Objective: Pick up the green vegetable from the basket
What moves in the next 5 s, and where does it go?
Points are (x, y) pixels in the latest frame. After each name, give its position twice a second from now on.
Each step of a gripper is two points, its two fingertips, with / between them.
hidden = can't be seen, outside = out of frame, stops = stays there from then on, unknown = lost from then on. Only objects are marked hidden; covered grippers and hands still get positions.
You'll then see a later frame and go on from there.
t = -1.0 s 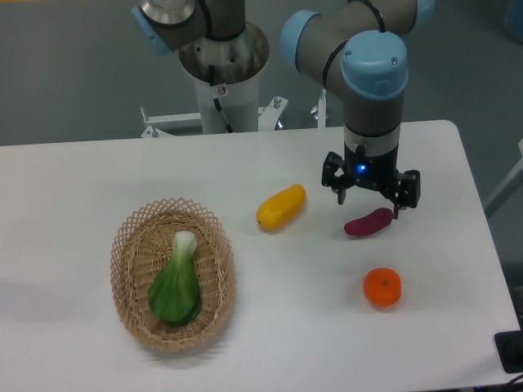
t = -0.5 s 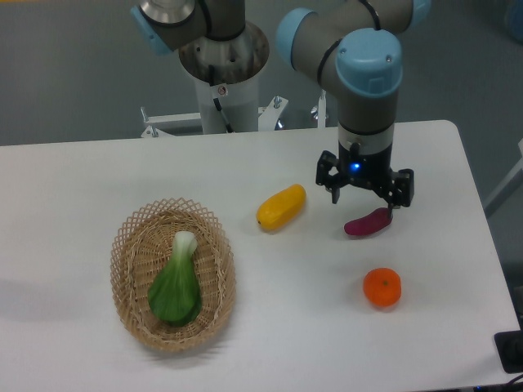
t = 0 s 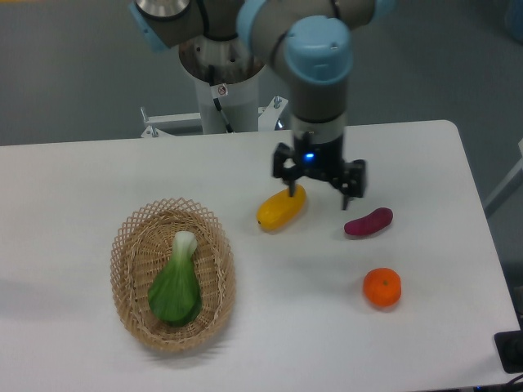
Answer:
green bok choy: (176, 283) (176, 283) (176, 283) (176, 283) (176, 283) (176, 283) (172, 285) (171, 285) (209, 272) (269, 255) (332, 238)
gripper: (346, 204)/(298, 192) (258, 232)/(211, 222) (209, 259)/(166, 248) (201, 261)/(160, 250) (202, 265)/(161, 253) (199, 264)/(164, 254) (191, 263)/(174, 257) (190, 263)/(174, 257) (224, 249)/(207, 245) (311, 226)/(292, 222) (372, 209)/(353, 205)

